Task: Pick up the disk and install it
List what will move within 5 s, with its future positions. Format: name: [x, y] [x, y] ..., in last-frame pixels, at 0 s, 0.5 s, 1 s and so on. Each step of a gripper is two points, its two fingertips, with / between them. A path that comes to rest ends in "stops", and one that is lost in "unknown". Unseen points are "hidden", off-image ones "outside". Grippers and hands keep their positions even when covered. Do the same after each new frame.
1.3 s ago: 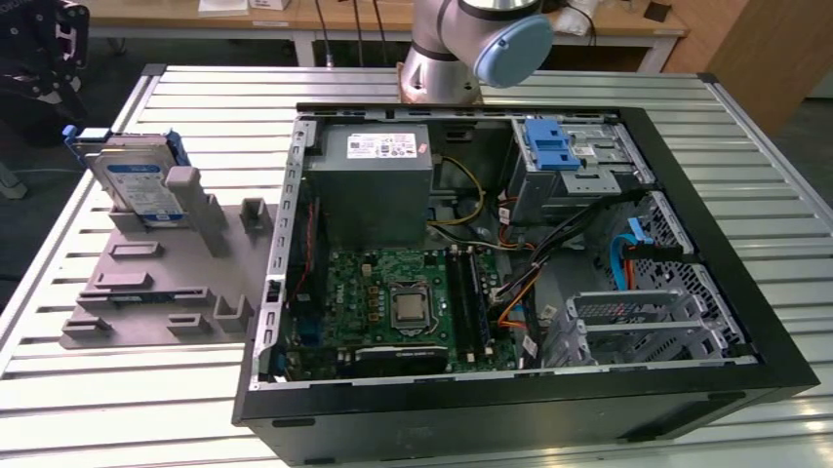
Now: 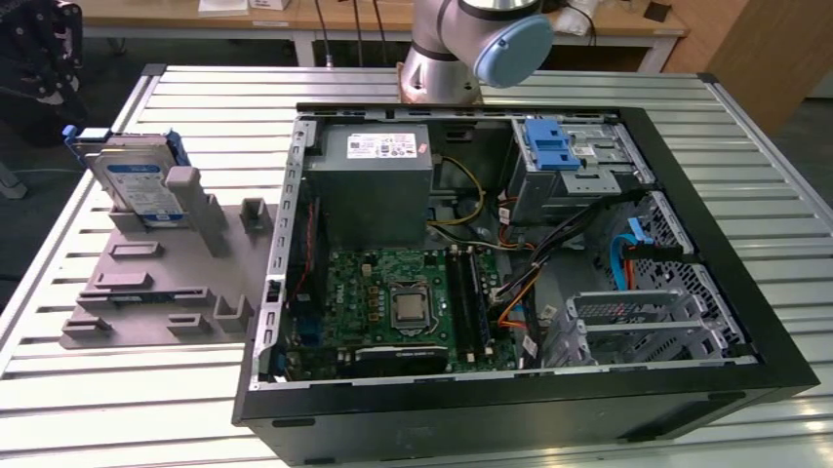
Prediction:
gripper: [79, 118]/[78, 119] [79, 118]/[78, 119] [87, 111]/[71, 126] [95, 107]/[70, 133] [100, 109]/[71, 141] [102, 114]/[76, 146] [102, 115]/[77, 148] [104, 116]/[79, 149] [104, 119]/[81, 152] [106, 123]/[83, 155] [109, 127]/[87, 159]

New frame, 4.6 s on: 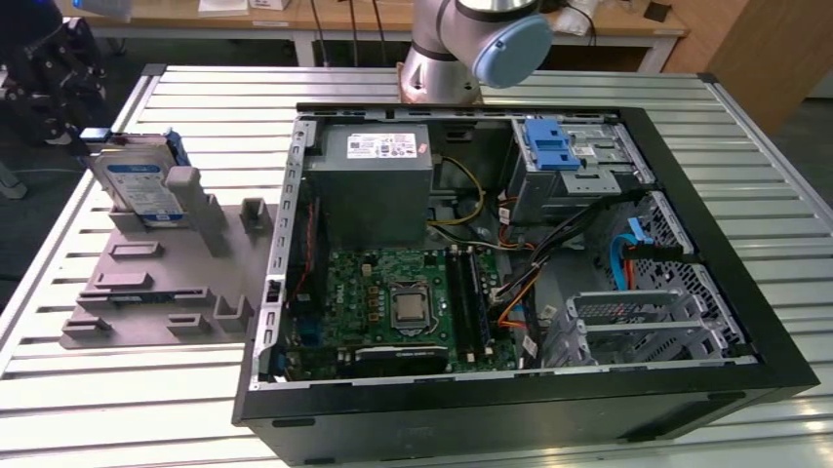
gripper: [106, 124]/[84, 156] [109, 129]/[88, 160] [111, 135]/[93, 163] [112, 138]/[94, 165] [114, 139]/[96, 166] [117, 144]/[100, 171] [117, 152]/[103, 175] [115, 145]/[98, 171] stops

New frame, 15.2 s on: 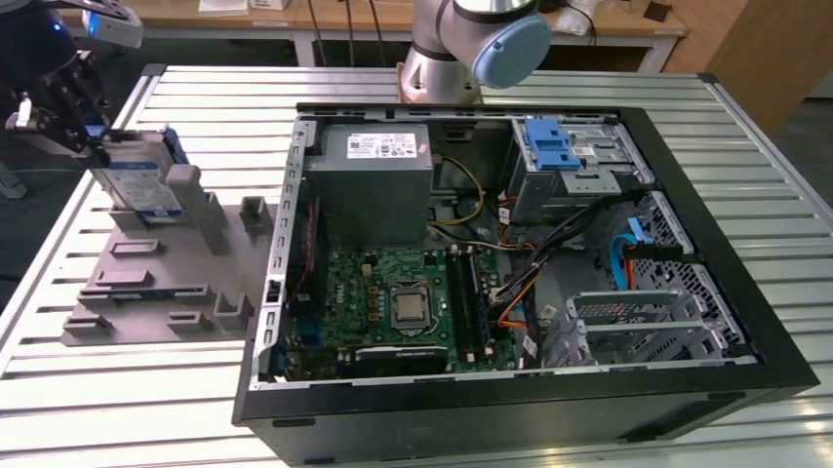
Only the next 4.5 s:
hard disk in blue caddy: [135, 174] [135, 172] [133, 170] [133, 168] [132, 167] [131, 166] [131, 166] [131, 165] stops
gripper: [110, 152]/[101, 167] [108, 148]/[99, 164] [107, 146]/[98, 162] [106, 145]/[97, 161] [105, 143]/[96, 159] [104, 142]/[95, 158] [104, 142]/[95, 158] [103, 141]/[94, 157] [101, 138]/[92, 154] [99, 134]/[89, 150]

